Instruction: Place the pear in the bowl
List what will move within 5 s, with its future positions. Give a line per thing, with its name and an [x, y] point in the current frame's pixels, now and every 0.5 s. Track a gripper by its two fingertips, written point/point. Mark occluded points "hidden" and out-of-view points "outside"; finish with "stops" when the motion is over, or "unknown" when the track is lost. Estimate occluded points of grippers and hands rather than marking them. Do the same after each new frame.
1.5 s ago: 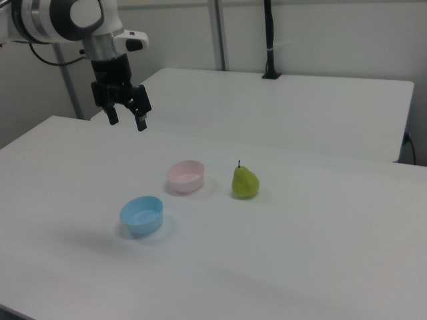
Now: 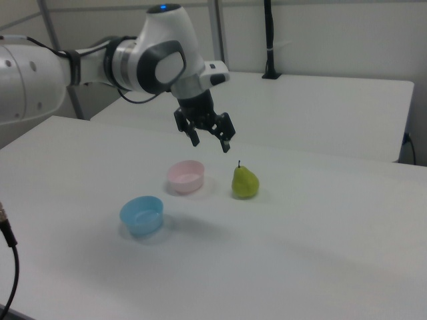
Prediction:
green pear: [245, 183] [245, 183] [247, 183] [249, 183] [249, 180] [242, 167] [224, 163] [197, 164] [185, 167] [183, 172] [183, 173]
gripper: [227, 151]/[199, 145] [250, 163]/[223, 158] [259, 182]/[233, 178] [261, 187]/[236, 183] [261, 185]/[240, 182] [260, 170]/[239, 167] [228, 157]/[208, 155] [197, 160]/[179, 157] [195, 171]/[177, 167] [194, 174]/[176, 170] [193, 156]/[171, 152]

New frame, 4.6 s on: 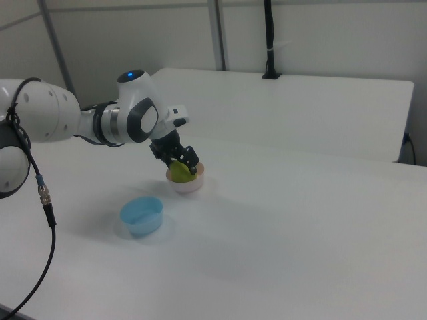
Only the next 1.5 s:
gripper: [194, 173]/[174, 169] [191, 152]/[169, 148] [172, 136]/[149, 132] [145, 127]/[120, 123]

